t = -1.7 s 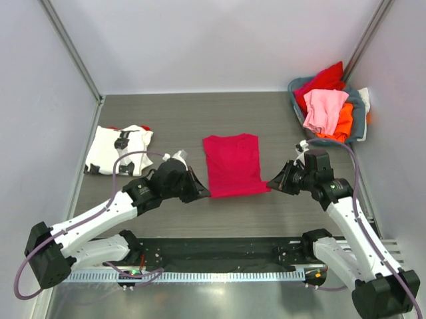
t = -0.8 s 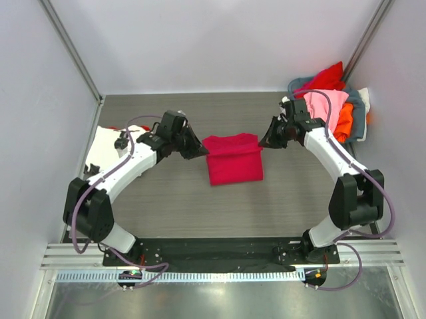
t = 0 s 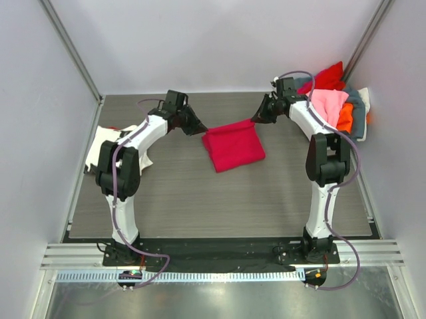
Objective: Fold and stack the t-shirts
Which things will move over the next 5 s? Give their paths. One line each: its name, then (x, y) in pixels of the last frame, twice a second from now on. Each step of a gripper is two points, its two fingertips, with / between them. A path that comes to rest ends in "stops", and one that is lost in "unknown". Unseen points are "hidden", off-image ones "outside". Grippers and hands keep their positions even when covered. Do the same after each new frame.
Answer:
crimson t-shirt: (234, 146) (231, 144) (233, 149) (235, 152) (235, 152) (232, 157) (230, 163) stops
robot's left gripper: (207, 130)/(207, 129) (195, 134)/(207, 122) (193, 158)/(205, 147) (201, 166)/(212, 159) (207, 162)/(214, 158) (210, 164)/(210, 164) (195, 184)/(205, 179) (197, 153)/(206, 148) (199, 150)/(207, 146) (203, 148)/(207, 146) (206, 145)/(206, 145)
robot's right gripper: (253, 121)/(253, 121) (248, 117)/(260, 124) (251, 148)/(258, 152) (253, 168)/(260, 171) (256, 173)/(258, 174) (257, 175)/(257, 175) (257, 176)/(265, 179) (253, 148)/(259, 151) (248, 147)/(254, 150) (245, 144)/(250, 147) (245, 144)/(245, 144)

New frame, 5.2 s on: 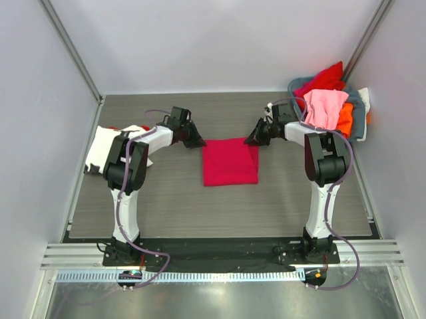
robot's left gripper: (206, 144)/(206, 144) (205, 136)/(206, 136) (210, 136)/(210, 135) (210, 135)/(211, 135) (211, 134)/(211, 134) (214, 133)/(214, 133) (201, 140)/(214, 133) (154, 147)/(172, 144) (144, 156)/(153, 157) (143, 162)/(152, 164) (148, 165)/(148, 165)
robot's right gripper: (245, 143)/(245, 143) (246, 135)/(246, 135) (251, 145)/(251, 145) (256, 141)/(256, 141) (257, 140)/(257, 140) (255, 139)/(256, 140) (252, 140)/(263, 146) (257, 159)/(267, 165) stops

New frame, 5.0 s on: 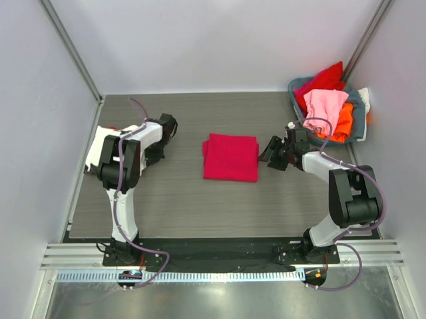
crimson t-shirt: (230, 158) (230, 158) (230, 158) (230, 158) (230, 157) (227, 156) (203, 149) (150, 134) (114, 145) (113, 147) (112, 149)
robot's left gripper: (148, 165)/(148, 165) (155, 166)/(155, 166) (167, 168)/(174, 167) (182, 154)/(199, 147) (201, 151)/(212, 145) (210, 145)/(210, 145) (183, 132)/(183, 132) (122, 118)/(122, 118) (80, 127)/(80, 127) (78, 137)/(78, 137) (80, 138)/(80, 138)
robot's right gripper: (259, 159)/(268, 165) (260, 158)/(270, 164) (260, 159)/(271, 165) (255, 152)/(266, 158) (252, 146)/(259, 150) (252, 148)/(252, 148) (229, 138)/(229, 138) (179, 126)/(179, 126) (141, 145)/(141, 145) (135, 146)/(135, 146) (136, 144)/(136, 144)

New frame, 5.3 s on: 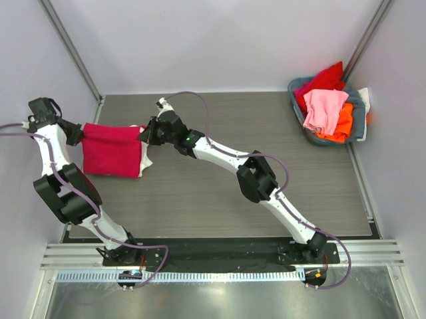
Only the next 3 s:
robot's left gripper: (82, 137)/(82, 137) (88, 136)/(88, 135) (88, 135)/(94, 118) (106, 124)/(115, 107) (171, 146)/(186, 138) (172, 175)/(192, 171) (171, 175)/(190, 172)
robot's right gripper: (139, 138)/(140, 138) (141, 137)/(143, 137) (147, 134)/(157, 135) (175, 136)/(187, 137) (245, 148)/(263, 150) (272, 165)/(294, 170) (282, 172)/(303, 182)

